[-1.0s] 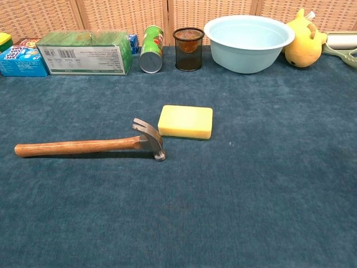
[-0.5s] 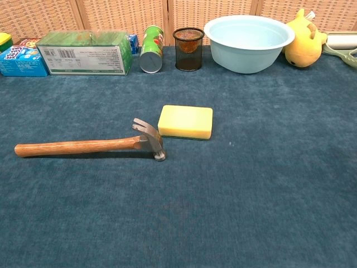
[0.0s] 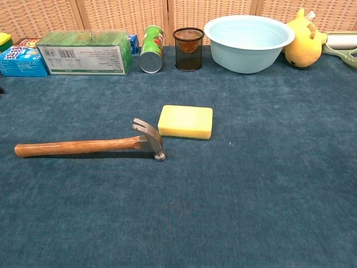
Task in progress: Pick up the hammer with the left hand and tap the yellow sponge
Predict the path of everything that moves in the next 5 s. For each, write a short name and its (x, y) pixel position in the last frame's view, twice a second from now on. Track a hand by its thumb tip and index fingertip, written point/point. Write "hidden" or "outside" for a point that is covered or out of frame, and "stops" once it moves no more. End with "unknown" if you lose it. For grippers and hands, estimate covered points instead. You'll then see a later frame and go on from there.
claw hammer with wooden handle: (98, 145) (98, 145) (98, 145) (98, 145) (99, 145) (101, 145) (102, 139) (95, 122) (70, 90) (59, 66) (86, 80)
five-fingered robot hand: (0, 126)/(3, 92) (64, 143)/(85, 114) (96, 153)/(121, 130) (105, 152)/(124, 135) (108, 150)/(122, 136) (112, 151)/(124, 138) (114, 146)/(126, 135) (103, 132)/(116, 123) (70, 101)/(88, 96) (62, 75)/(78, 75) (96, 89)/(109, 89)

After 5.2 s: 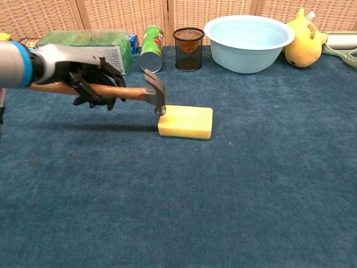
claw hammer with wooden handle: (100, 90) (108, 81) (105, 60) (99, 63) (105, 93) (99, 94) (66, 80) (23, 85) (47, 96) (84, 116) (88, 137)
five-fingered robot hand: (112, 100)/(124, 100) (124, 89)/(137, 89) (127, 66)/(141, 65) (119, 68)/(133, 69) (128, 103)/(138, 106) (123, 104)/(133, 109) (89, 88)/(101, 92) (44, 94)/(57, 97) (69, 107)/(83, 106) (108, 122)/(121, 102) (98, 121)/(113, 66)

